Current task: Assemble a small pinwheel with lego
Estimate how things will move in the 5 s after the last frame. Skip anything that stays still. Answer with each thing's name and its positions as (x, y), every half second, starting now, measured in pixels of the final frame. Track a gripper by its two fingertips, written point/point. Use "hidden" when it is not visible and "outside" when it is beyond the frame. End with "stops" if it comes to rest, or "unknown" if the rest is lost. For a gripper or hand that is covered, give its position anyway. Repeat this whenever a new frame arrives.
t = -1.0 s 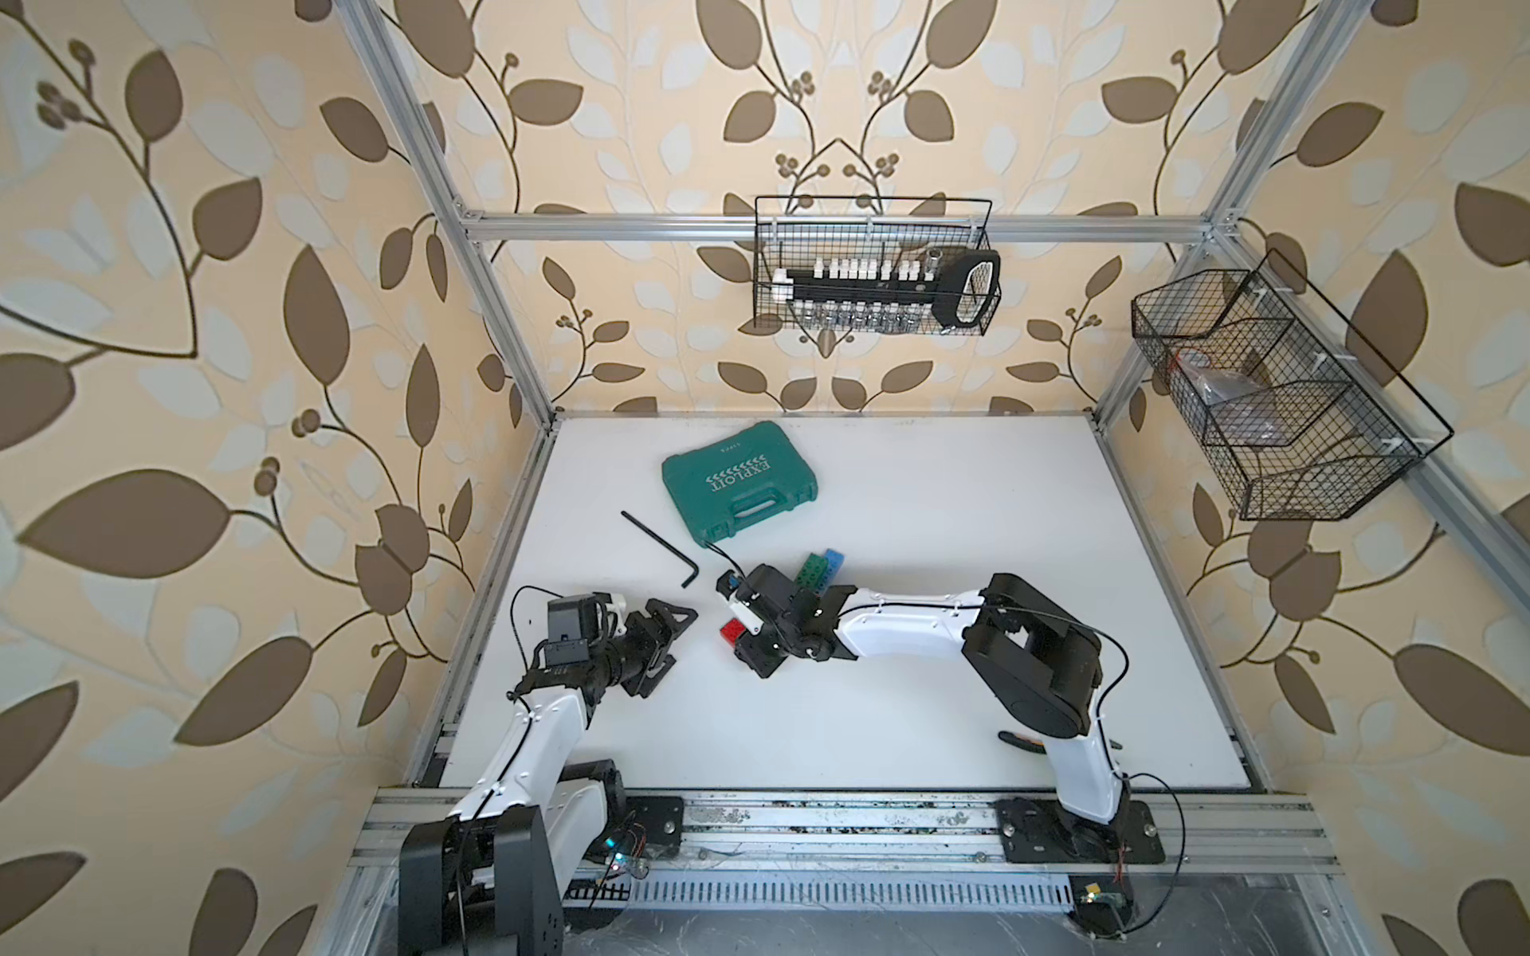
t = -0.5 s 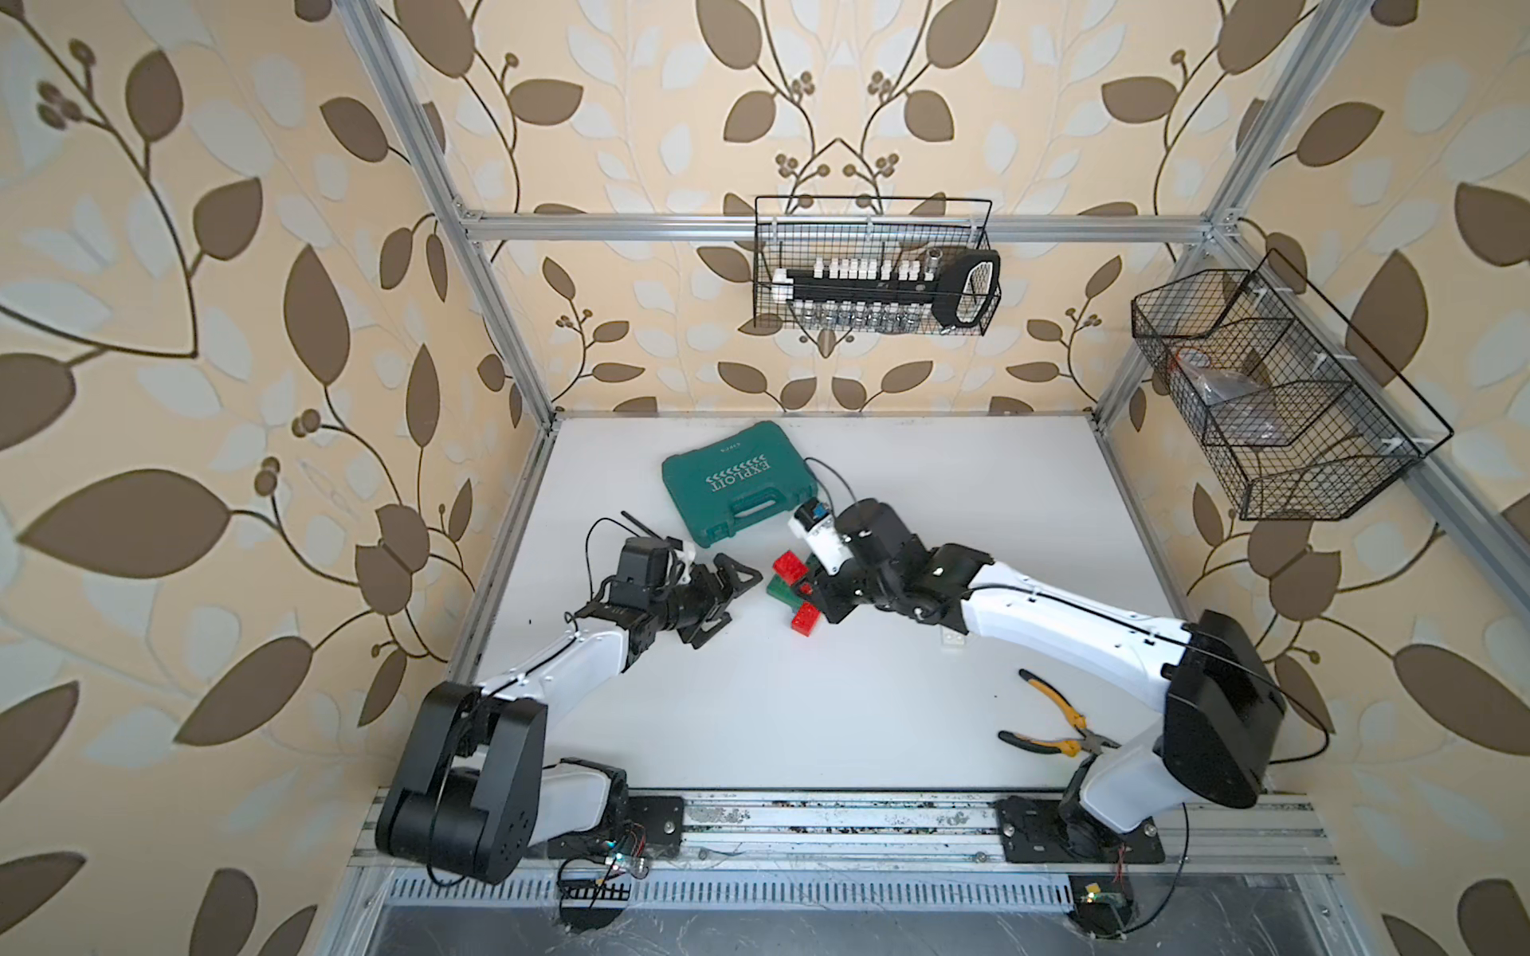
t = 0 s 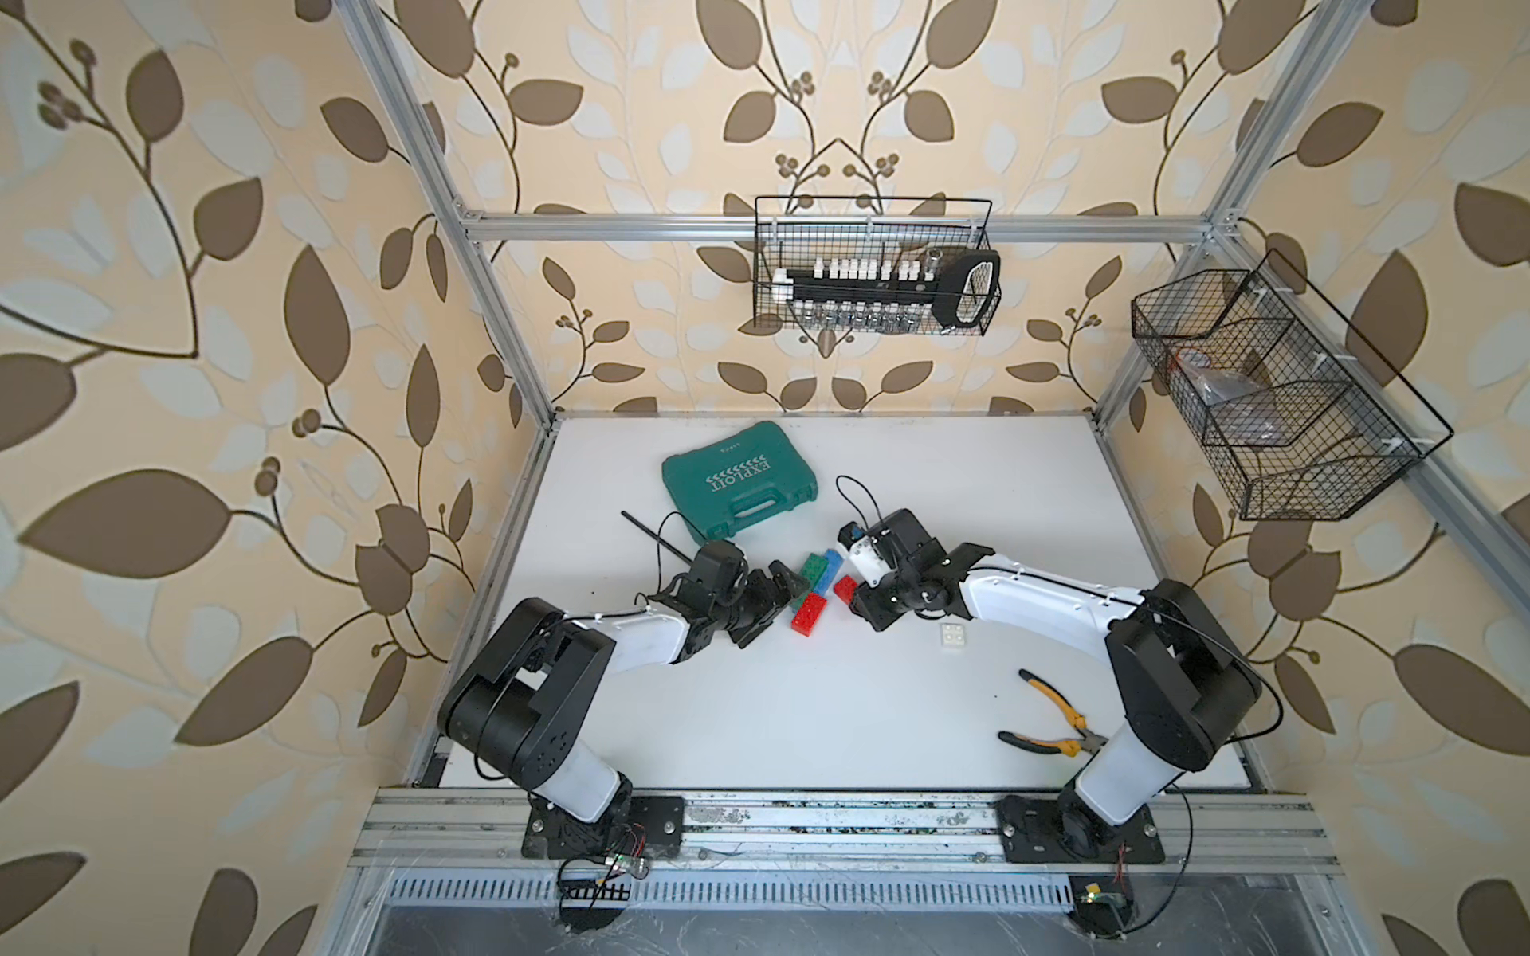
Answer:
robot's left gripper: (771, 616)/(806, 583) (774, 609)/(808, 578) (774, 608)/(808, 579) (774, 607)/(809, 577) (771, 601)/(807, 579) (777, 595)/(808, 577) (785, 592)/(814, 578) (761, 608)/(809, 590) (801, 607)/(849, 594) (812, 615)/(861, 607) (806, 617)/(855, 609)
robot's right gripper: (854, 607)/(866, 598) (841, 606)/(852, 597) (836, 591)/(847, 581) (831, 601)/(841, 591) (824, 604)/(834, 593) (825, 603)/(835, 593) (826, 602)/(837, 592) (824, 606)/(844, 590) (916, 600)/(956, 593) (944, 632)/(972, 629) (946, 638)/(966, 635)

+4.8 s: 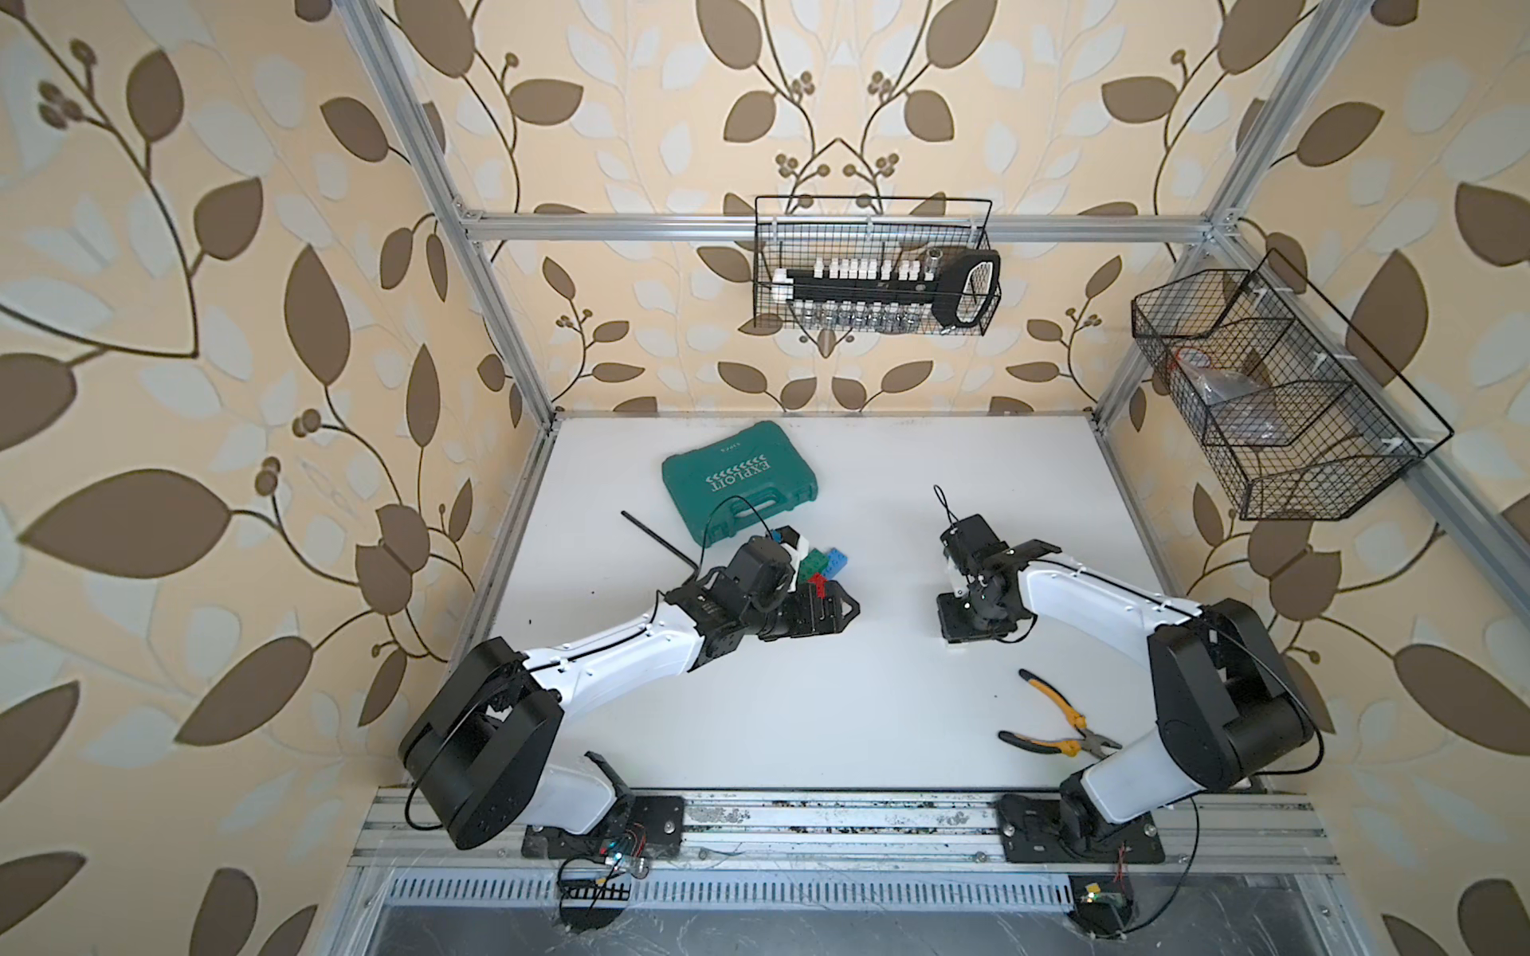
red lego brick: (825, 590) (827, 593) (827, 593) (828, 595) (830, 595) (830, 596) (832, 600) (836, 600) (832, 614) (825, 628) (819, 633)
white lego brick: (952, 636) (952, 636) hidden hidden hidden hidden hidden (813, 583) (816, 592) (819, 601) (821, 605)
blue lego brick: (830, 564) (830, 564) hidden hidden hidden hidden hidden (841, 571) (852, 594) (856, 620) (854, 635)
green lego brick: (810, 564) (808, 564) (808, 564) hidden hidden hidden (816, 569) (822, 571) (831, 584) (838, 602) (840, 612)
green lego brick: hidden hidden (785, 580) (782, 578) (782, 578) (783, 579) (787, 581) (791, 583) (800, 585) (813, 589) (821, 593)
robot's left gripper: (808, 616)/(858, 609) (779, 612)/(825, 597) (739, 605)/(773, 573) (749, 614)/(782, 582) (751, 624)/(785, 592) (754, 623)/(787, 592) (749, 621)/(784, 589) (735, 610)/(775, 582) (685, 588)/(731, 560) (638, 557)/(696, 543) (589, 583)/(646, 574)
robot's right gripper: (945, 634)/(970, 631) (933, 616)/(949, 614) (804, 580)/(817, 572) (802, 585)/(814, 576) (801, 586)/(812, 577) (801, 592)/(812, 582) (800, 596)/(820, 580) (822, 541)/(847, 531) (828, 564)/(844, 561) (892, 568)/(918, 567) (975, 565)/(1014, 559)

